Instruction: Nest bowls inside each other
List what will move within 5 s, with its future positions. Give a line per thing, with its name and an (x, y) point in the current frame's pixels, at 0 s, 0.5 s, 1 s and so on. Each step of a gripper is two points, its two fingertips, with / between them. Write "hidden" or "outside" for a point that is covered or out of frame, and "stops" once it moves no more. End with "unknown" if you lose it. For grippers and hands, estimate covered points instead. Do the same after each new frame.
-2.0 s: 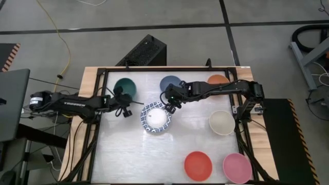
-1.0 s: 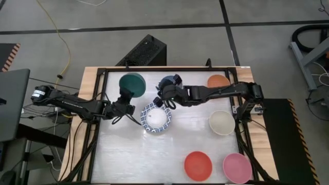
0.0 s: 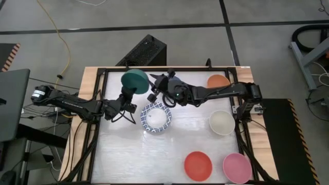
dark green bowl: (135, 82) (137, 83) (139, 83) (141, 84) (143, 86) (146, 87) (150, 90) (157, 100) (157, 104) (157, 109) (158, 113)
robot's left gripper: (136, 88)/(136, 88) (136, 87)/(136, 87) (139, 87)/(139, 87) (140, 90)/(140, 90) (143, 92)/(142, 92) (143, 98)/(142, 100) (139, 107)/(141, 111) (119, 103)/(123, 112) (112, 112)/(108, 121) (112, 114)/(108, 124) (112, 116)/(108, 125)
robot's right gripper: (147, 80)/(150, 75) (147, 79)/(151, 75) (149, 80)/(153, 76) (151, 79)/(153, 76) (153, 78)/(153, 78) (154, 78)/(154, 78) (157, 78)/(157, 78) (161, 94)/(161, 94) (162, 98)/(162, 98) (162, 100)/(162, 100) (161, 105)/(161, 105)

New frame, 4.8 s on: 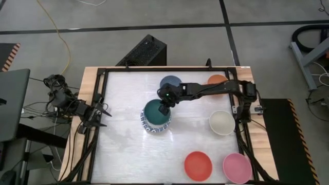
robot's left gripper: (111, 117)/(107, 126) (113, 115)/(110, 124) (113, 115)/(110, 124) (113, 114)/(110, 123) (114, 111)/(112, 120) (115, 107)/(113, 116) stops
robot's right gripper: (161, 103)/(161, 103) (162, 105)/(162, 105) (161, 105)/(161, 105) (160, 107)/(160, 107) (160, 108)/(161, 106) (160, 108)/(161, 105) (161, 107)/(163, 105) (176, 95)/(177, 92) (210, 85)/(213, 83) (216, 110)/(219, 108) (228, 146)/(232, 145)

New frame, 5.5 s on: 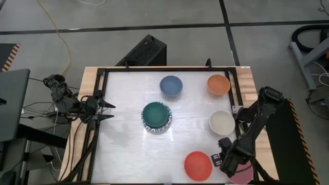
robot's right gripper: (225, 160)/(228, 159) (226, 158)/(230, 157) (224, 160)/(228, 159) (228, 161)/(230, 158) (233, 157)/(234, 153) (232, 157)/(232, 152) (229, 156)/(230, 152) (227, 152)/(227, 147) (232, 163)/(232, 157) (231, 161)/(231, 151) (231, 159)/(230, 150)

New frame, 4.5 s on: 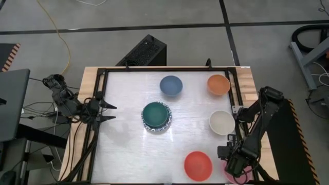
pink bowl: (237, 169) (237, 169) (237, 169) (235, 169) (231, 168) (230, 164) (210, 150) (188, 134) (167, 120) (156, 110) (157, 107)
robot's right gripper: (231, 160)/(231, 151) (231, 159)/(230, 150) (230, 159)/(229, 151) (231, 157)/(231, 155) (229, 155)/(229, 155) (232, 153)/(232, 153) (222, 149)/(222, 149) (195, 129)/(195, 129) (174, 112)/(174, 112) (162, 104)/(162, 104) (164, 99)/(164, 99)

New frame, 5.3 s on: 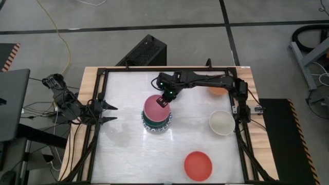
robot's right gripper: (164, 101)/(164, 101) (165, 104)/(165, 104) (165, 106)/(165, 105) (163, 107)/(165, 104) (165, 107)/(167, 105) (177, 101)/(179, 97) (202, 106)/(205, 102) (203, 137)/(205, 133) (204, 157)/(206, 153) (203, 155)/(205, 151) (201, 153)/(203, 149)

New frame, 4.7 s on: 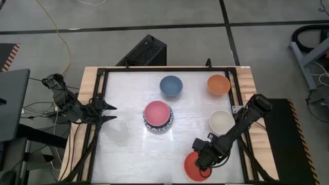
red bowl: (198, 166) (198, 164) (197, 164) (193, 158) (187, 148) (185, 145) (174, 131) (161, 113) (158, 107) (158, 106) (159, 109)
robot's right gripper: (202, 154)/(204, 150) (201, 153)/(203, 149) (202, 152)/(202, 151) (198, 147)/(198, 147) (190, 136)/(190, 136) (187, 133)/(187, 133) (177, 130)/(177, 130) (165, 105)/(165, 105) (164, 97)/(164, 97) (164, 98)/(164, 98) (165, 100)/(165, 100)

